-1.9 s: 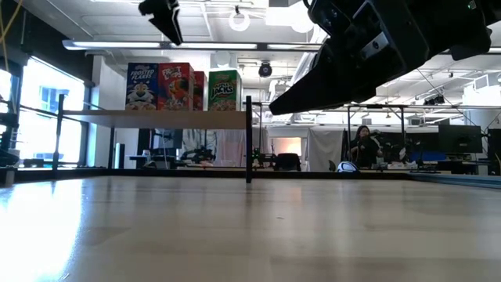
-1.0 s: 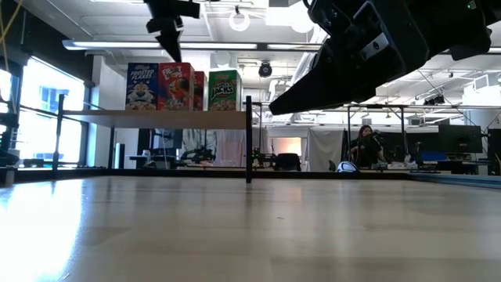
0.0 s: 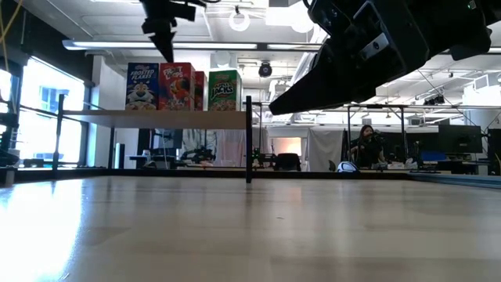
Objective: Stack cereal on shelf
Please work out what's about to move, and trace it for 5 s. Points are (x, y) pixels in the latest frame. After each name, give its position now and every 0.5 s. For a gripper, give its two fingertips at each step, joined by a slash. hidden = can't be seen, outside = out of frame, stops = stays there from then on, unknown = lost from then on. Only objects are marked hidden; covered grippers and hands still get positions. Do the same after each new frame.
green Apple Jacks cereal box: hidden hidden hidden hidden hidden hidden hidden hidden hidden (9, 77) (174, 43)
robot's left gripper: (170, 58)/(170, 59) (177, 62)/(177, 63) (172, 45)/(172, 45) (93, 42)/(93, 42) outside outside outside outside outside outside (169, 11)/(166, 2)

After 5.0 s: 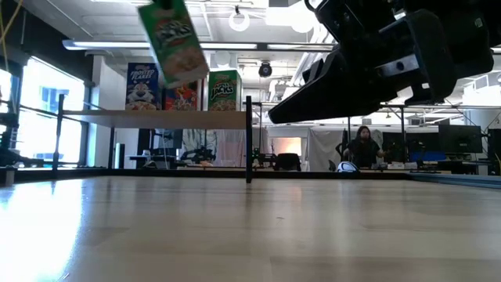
green Apple Jacks cereal box: (174, 43) (205, 65) (214, 81) (221, 84) (225, 86) (226, 86) (225, 86) (222, 86) stops
robot's left gripper: (169, 11)/(166, 2) (211, 43)/(207, 42) (219, 61)/(214, 64) (219, 54)/(213, 56) (215, 47)/(210, 50) (210, 19)/(210, 18) (184, 22)/(183, 21) (177, 30)/(177, 29) stops
robot's right gripper: (272, 116)/(272, 116) (272, 117)/(272, 117) (273, 120)/(273, 120) (273, 119)/(273, 119) (271, 113)/(271, 113) (255, 70)/(255, 70) (243, 75)/(243, 75) (236, 88)/(236, 88) (241, 89)/(241, 89) (237, 81)/(237, 81) (241, 82)/(241, 82)

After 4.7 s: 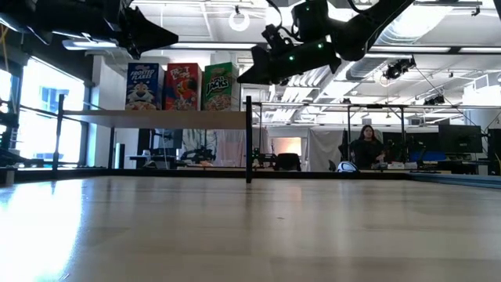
robot's left gripper: (177, 31)/(177, 31) (177, 31)/(177, 31) (177, 31)/(177, 31) (173, 38)/(173, 37) (157, 32)/(157, 32) (158, 33)/(157, 33) (158, 32)/(158, 32) (146, 52)/(145, 52) (133, 68)/(133, 68) stops
robot's right gripper: (238, 80)/(238, 80) (235, 75)/(235, 75) (235, 82)/(235, 82) (246, 72)/(246, 72) (297, 66)/(297, 66) (346, 72)/(346, 72) (367, 72)/(367, 72) (376, 79)/(376, 79) (382, 77)/(382, 77) (379, 89)/(379, 89) (379, 89)/(379, 89)

